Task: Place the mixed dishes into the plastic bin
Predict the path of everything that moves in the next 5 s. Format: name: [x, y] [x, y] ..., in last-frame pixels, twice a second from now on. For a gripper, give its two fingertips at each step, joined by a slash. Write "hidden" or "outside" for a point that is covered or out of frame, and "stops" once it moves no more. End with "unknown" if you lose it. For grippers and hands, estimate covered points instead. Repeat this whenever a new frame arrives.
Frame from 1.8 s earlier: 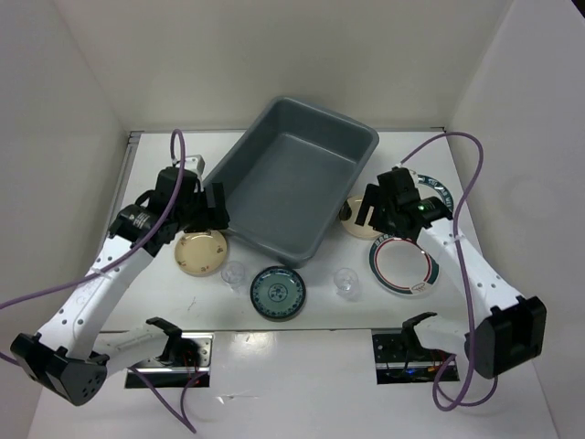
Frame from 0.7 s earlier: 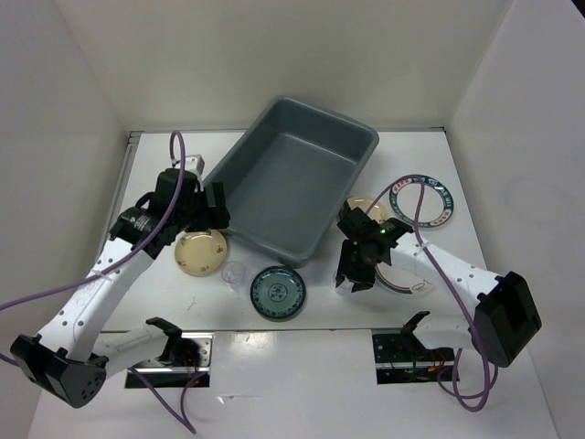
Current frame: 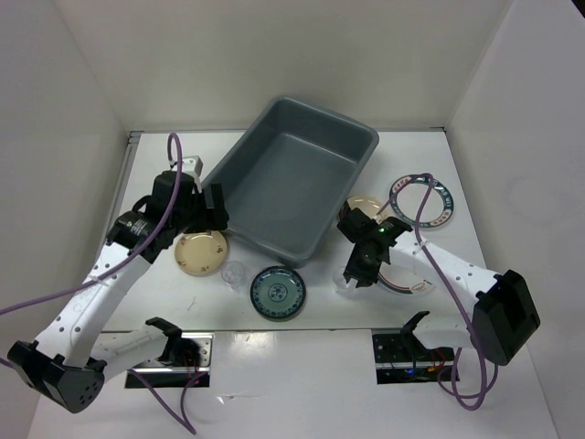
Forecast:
clear plastic cup: [346, 282] [362, 232] [333, 194] [302, 204] [297, 223] stops
clear plastic cup: [234, 275] [234, 275] [234, 275] [234, 275] [234, 275] [234, 275] [234, 275] [234, 275] [246, 259] [275, 212] [292, 192]
robot's left gripper: [194, 217]/[227, 216] [194, 220]/[226, 219] [194, 220]/[226, 219] [195, 220]/[227, 219] [198, 222]/[229, 220] [202, 237]/[231, 232] [208, 266]/[232, 256] [216, 278]/[231, 272] [222, 285]/[222, 285] [257, 219]/[257, 219] [285, 195]/[285, 195]
robot's right gripper: [349, 282]/[356, 285] [357, 281]/[357, 281] [360, 176]/[360, 176] [307, 199]/[307, 199] [304, 222]/[307, 222] [297, 202]/[309, 202] [323, 168]/[338, 171] [356, 176]/[371, 180] [365, 176]/[381, 181] [364, 177]/[380, 181] [368, 178]/[384, 182]

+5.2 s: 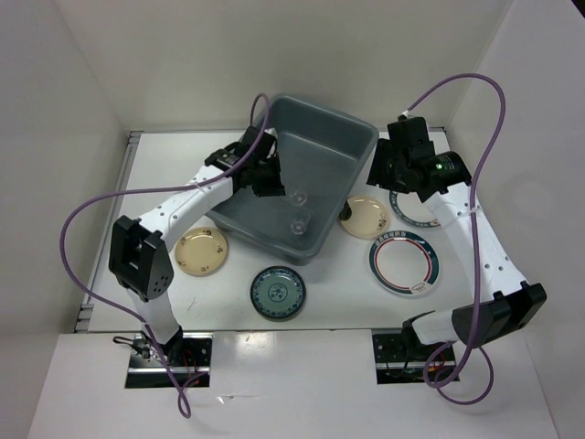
clear plastic cup: [292, 194] [298, 203] [294, 212] stops
robot's left gripper: [284, 194]/[284, 194] [289, 203]/[289, 203] [283, 209]/[283, 209] [275, 190]/[304, 188] [189, 146]/[221, 136] [203, 191]/[231, 182] [201, 189]/[230, 181] stops
robot's right gripper: [371, 179]/[388, 183] [372, 180]/[389, 184] [372, 179]/[390, 184] [377, 181]/[398, 187] [418, 196]/[436, 206] [431, 225]/[442, 236] [420, 220]/[426, 231] [418, 223]/[422, 234] [415, 219]/[417, 228] [418, 224]/[418, 233] [416, 224]/[416, 232]

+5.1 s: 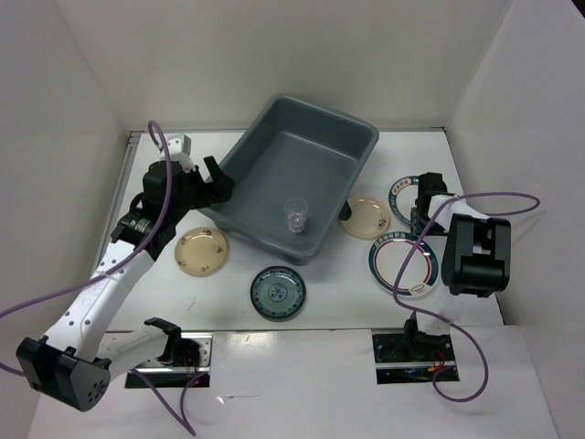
white plate with lettered green rim: [420, 202] [418, 196] [419, 191] [417, 155] [389, 109] [341, 138] [296, 166] stops
robot's left gripper: [203, 186]/[232, 181] [203, 185]/[233, 180] [203, 184]/[233, 179] [205, 181]/[235, 176] [204, 181]/[233, 177] [203, 182]/[232, 179] [203, 184]/[233, 180] [204, 183]/[233, 179] [208, 189]/[237, 185] [208, 194]/[236, 190] [204, 200]/[232, 196]
robot's right gripper: [416, 224]/[416, 232] [416, 220]/[415, 226] [420, 206]/[420, 206] [435, 190]/[435, 190] [375, 114]/[375, 114] [332, 166]/[332, 166] [320, 168]/[322, 169] [319, 155]/[339, 165] [414, 165]/[429, 180] [400, 221]/[413, 234] [396, 221]/[403, 230]

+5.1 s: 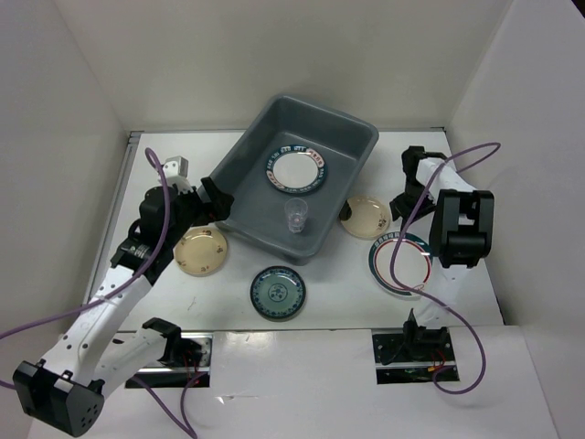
white plate with green and red rim: [403, 264] [402, 263] [404, 266] [415, 278] [422, 246] [392, 205] [362, 164] [328, 147] [314, 153] [312, 163] [307, 167]
robot's right gripper: [396, 222]/[403, 230] [398, 225]/[403, 232] [395, 233]/[400, 239] [400, 259]/[400, 259] [406, 216]/[406, 216] [400, 155]/[400, 155] [359, 130]/[359, 130] [306, 117]/[306, 117] [292, 147]/[292, 147] [289, 150]/[289, 150] [285, 158]/[285, 158]

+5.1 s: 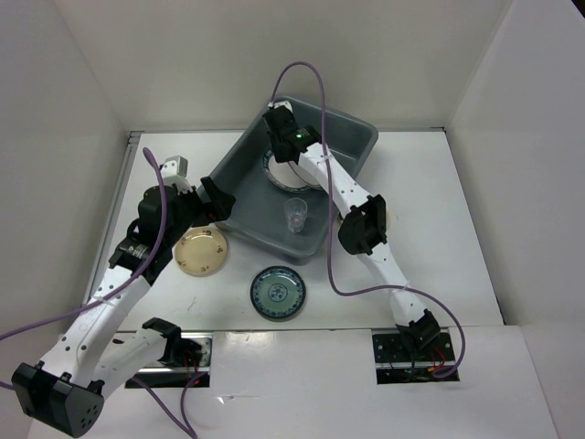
white plate with lettered green rim: [292, 168] [285, 172] stops
white plate with green and red rim: [306, 167] [295, 171] [282, 173] stops
beige plate with dark patch: [365, 217] [365, 217] [365, 217] [365, 217] [365, 217] [365, 217] [364, 217] [367, 213] [384, 168] [338, 120] [280, 165]
robot's left gripper: [206, 202]/[233, 197] [207, 204]/[234, 199] [208, 204]/[235, 199] [200, 209]/[227, 200] [200, 208]/[227, 199] [201, 207]/[227, 197] [202, 206]/[228, 197] [203, 207]/[229, 197] [203, 207]/[229, 197] [199, 206]/[226, 195] [162, 230]/[183, 206]
robot's right gripper: [284, 157]/[284, 157] [267, 172]/[271, 171] [253, 171]/[267, 167] [366, 119]/[385, 126] [394, 210]/[407, 220] [377, 226]/[386, 235] [377, 231]/[381, 235] [382, 225]/[382, 225] [425, 188]/[425, 188] [324, 128]/[324, 128] [300, 166]/[300, 166]

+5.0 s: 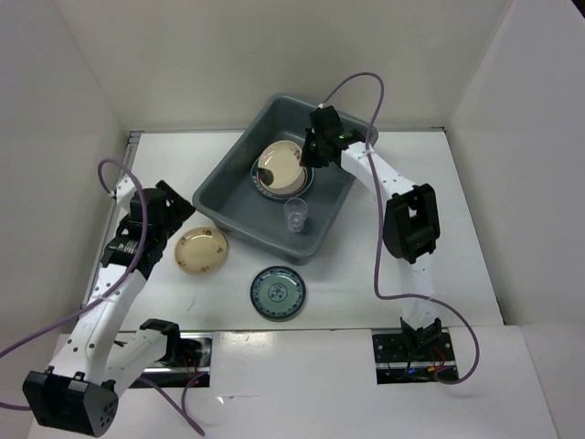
tan floral plate: [201, 251] [201, 251] [201, 251] [201, 251] [201, 249] [190, 235] [164, 193] [176, 156] [269, 162] [284, 167] [286, 167]
robot's left gripper: [164, 224]/[187, 202] [172, 260]/[187, 233] [179, 283]/[189, 253] [189, 283]/[190, 266] [190, 275]/[190, 264] [182, 260]/[182, 260] [133, 222]/[133, 222] [181, 144]/[181, 144] [251, 170]/[251, 170] [263, 170]/[263, 170] [263, 174]/[269, 170]
robot's right gripper: [302, 164]/[302, 164] [296, 166]/[299, 166] [294, 158]/[306, 160] [312, 136]/[327, 139] [321, 139]/[337, 142] [328, 132]/[345, 136] [331, 128]/[349, 132] [335, 127]/[356, 132] [349, 132]/[373, 139] [352, 136]/[376, 142] [355, 138]/[380, 145]

